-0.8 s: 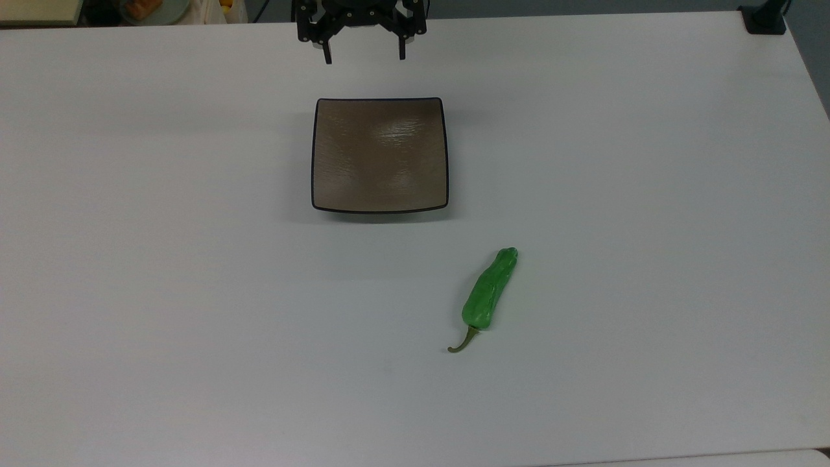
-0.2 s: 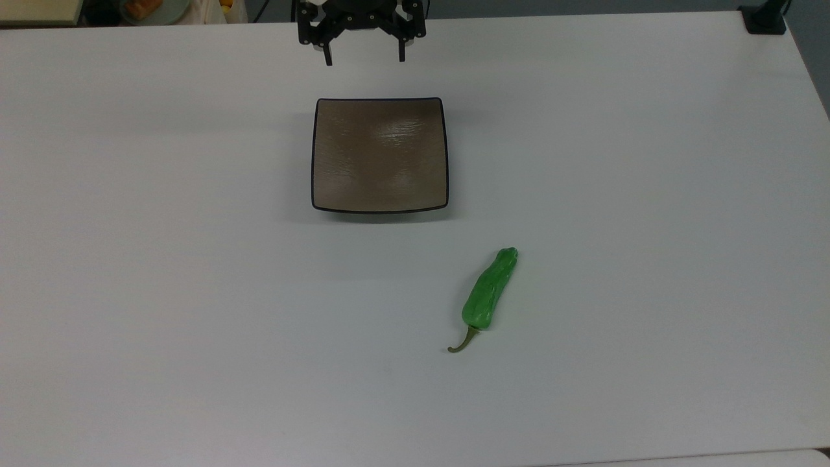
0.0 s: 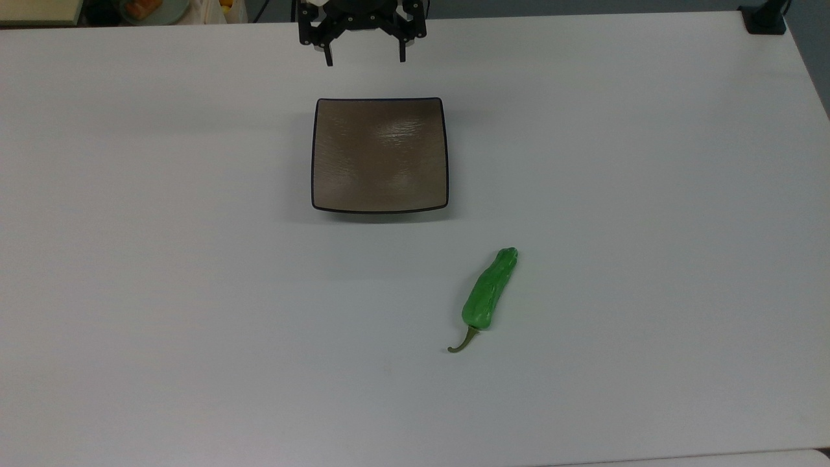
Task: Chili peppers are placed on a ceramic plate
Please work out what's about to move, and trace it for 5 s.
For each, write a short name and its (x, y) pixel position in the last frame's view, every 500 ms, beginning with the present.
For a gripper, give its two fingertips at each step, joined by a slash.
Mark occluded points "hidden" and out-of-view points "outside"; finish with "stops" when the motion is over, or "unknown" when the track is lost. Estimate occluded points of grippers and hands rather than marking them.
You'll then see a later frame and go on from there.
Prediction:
gripper: (333, 61)/(399, 57) (350, 70)/(415, 65) (372, 99)/(437, 100) (397, 142)/(461, 154) (423, 194)/(483, 213) (440, 238)/(498, 261) (454, 269)/(508, 294) (457, 278)/(510, 303) (462, 282)/(507, 304) (478, 299)/(498, 308) (470, 302)/(491, 312)

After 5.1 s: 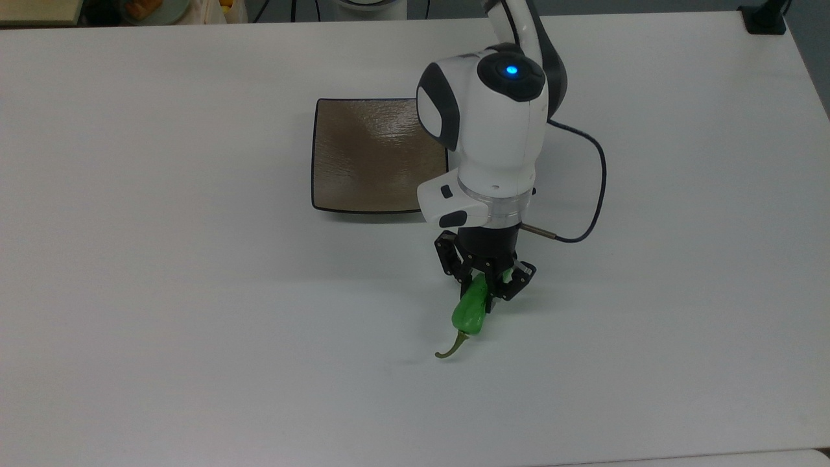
green chili pepper: (476, 300) (465, 257) (433, 197) (381, 140) (367, 133) (388, 153) (398, 152) stops
gripper: (467, 298)/(489, 308) (458, 256)/(482, 263) (422, 191)/(447, 196) (371, 134)/(395, 138) (356, 125)/(379, 129) (341, 118)/(399, 127) (334, 116)/(394, 126) (308, 84)/(372, 90) (296, 69)/(362, 75) (305, 57)/(372, 61) (306, 56)/(374, 59)

